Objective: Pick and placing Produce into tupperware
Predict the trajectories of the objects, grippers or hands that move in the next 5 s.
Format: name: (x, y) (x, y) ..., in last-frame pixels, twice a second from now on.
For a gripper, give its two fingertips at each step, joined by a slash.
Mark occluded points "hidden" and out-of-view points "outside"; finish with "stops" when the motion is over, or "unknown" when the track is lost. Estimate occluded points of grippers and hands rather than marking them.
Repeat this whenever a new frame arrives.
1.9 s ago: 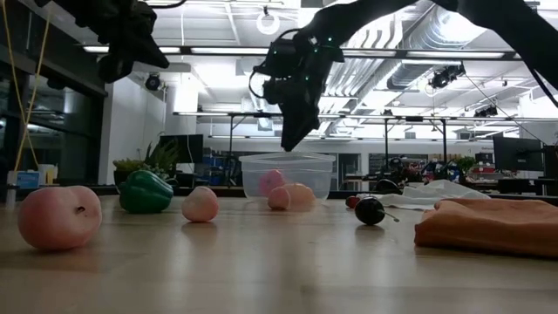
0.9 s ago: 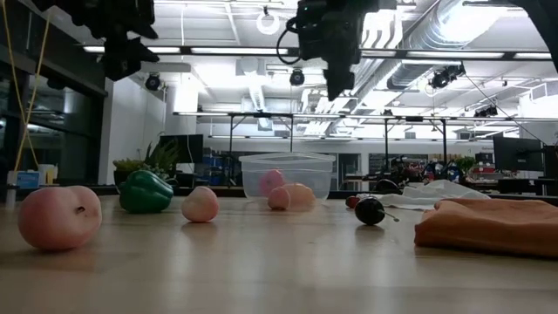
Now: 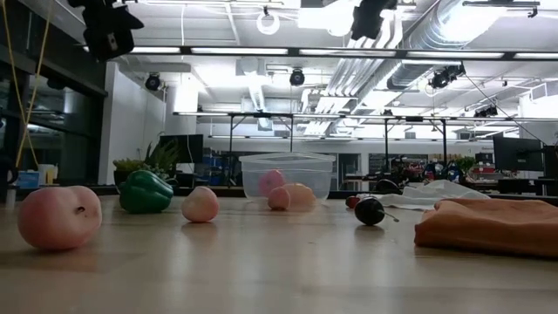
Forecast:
robot's left gripper: (140, 26)/outside (150, 40)/(144, 15) (148, 99)/(135, 76) (147, 129)/(137, 98) (149, 130)/(144, 100) (154, 151)/(155, 127) (151, 172)/(153, 154) (150, 184)/(153, 170) (145, 195)/(147, 185) (138, 196)/(139, 191) (142, 195)/(137, 191)
robot's right gripper: (358, 29)/(355, 39) (398, 54)/(396, 65) (413, 59)/(412, 71) stops

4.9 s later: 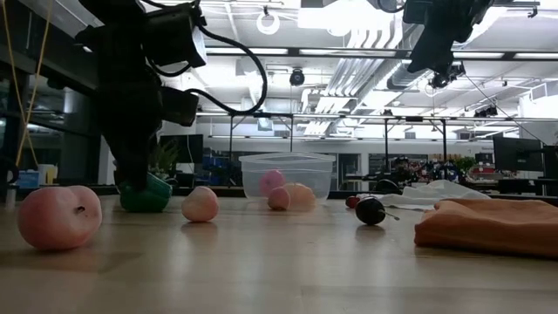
green bell pepper: (146, 192) (146, 192) (146, 192) (146, 192) (146, 192) (146, 192) (150, 187) (158, 179) (184, 152) (221, 116) (236, 105)
robot's left gripper: (141, 195)/(139, 191) (146, 194)/(132, 191) (147, 194)/(128, 190) (151, 197)/(132, 192) (150, 199)/(132, 194) (147, 198)/(134, 195) (145, 198)/(132, 195) (161, 186)/(151, 181) (187, 159)/(180, 151) (222, 125)/(219, 112) (254, 87)/(256, 76)

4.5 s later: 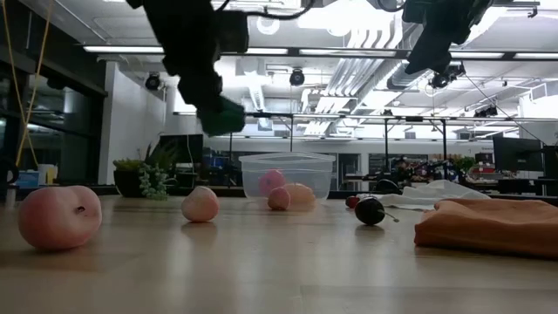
green bell pepper: (221, 116) (236, 105) (252, 95) (257, 94) (255, 97) (258, 95) (263, 91) (263, 90) (261, 91) (261, 88) (265, 85)
robot's left gripper: (222, 125)/(219, 112) (254, 87)/(256, 76) (258, 90)/(263, 82) (251, 101)/(257, 97) (253, 102)/(257, 98) (258, 98)/(258, 97) (264, 92)/(265, 91) (263, 93)/(264, 92) (259, 96)/(262, 92) (258, 96)/(260, 91) (266, 82)/(269, 77)
robot's right gripper: (409, 64)/(407, 74) (409, 64)/(407, 74) (409, 64)/(407, 74) (404, 61)/(402, 71) (396, 58)/(395, 68) (385, 55)/(386, 64) (384, 56)/(386, 66) (382, 56)/(385, 65) stops

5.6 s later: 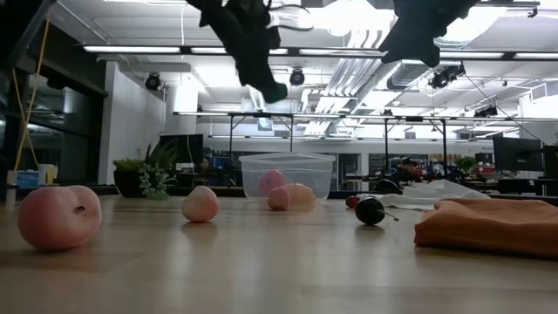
green bell pepper: (274, 92) (276, 120) (289, 134) (292, 138) (291, 146) (289, 151) (290, 156) (293, 168) (295, 179) (296, 187) (296, 187)
robot's left gripper: (272, 97)/(274, 91) (275, 123)/(277, 118) (286, 137)/(288, 132) (289, 139)/(291, 133) (287, 151)/(290, 145) (284, 155)/(288, 149) (284, 155)/(288, 149) (285, 154)/(289, 148) (284, 155)/(289, 148) (283, 155)/(289, 147) (278, 155)/(281, 150)

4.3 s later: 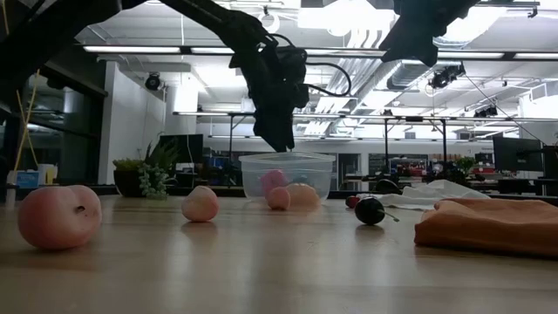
robot's left gripper: (283, 155)/(289, 147) (281, 155)/(286, 148) (284, 135)/(285, 132) (273, 89)/(273, 89) (251, 61)/(251, 61) (203, 71)/(203, 71) (176, 95)/(176, 95) (192, 78)/(192, 78) (178, 86)/(178, 86) stops
robot's right gripper: (380, 52)/(381, 61) (380, 52)/(381, 61) (380, 52)/(381, 61) (380, 52)/(381, 61) (380, 52)/(382, 61) (378, 55)/(380, 64) (352, 92)/(352, 93) (358, 99)/(359, 102) (352, 118)/(355, 120) (350, 138)/(365, 143) (359, 167)/(379, 173)

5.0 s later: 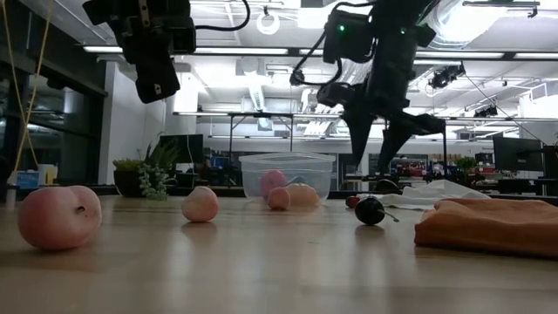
small red strawberry: (367, 202) (367, 202) (367, 202) (368, 202) (363, 199) (350, 190) (333, 176) (306, 145) (296, 128) stops
robot's right gripper: (359, 167)/(379, 173) (361, 179)/(382, 185) (359, 203)/(381, 208) (361, 205)/(382, 210) (362, 205)/(381, 209) (360, 204)/(372, 207) (325, 177)/(336, 182) (296, 142)/(306, 148) (291, 126)/(299, 132) (295, 127)/(301, 132) (297, 126)/(302, 132)

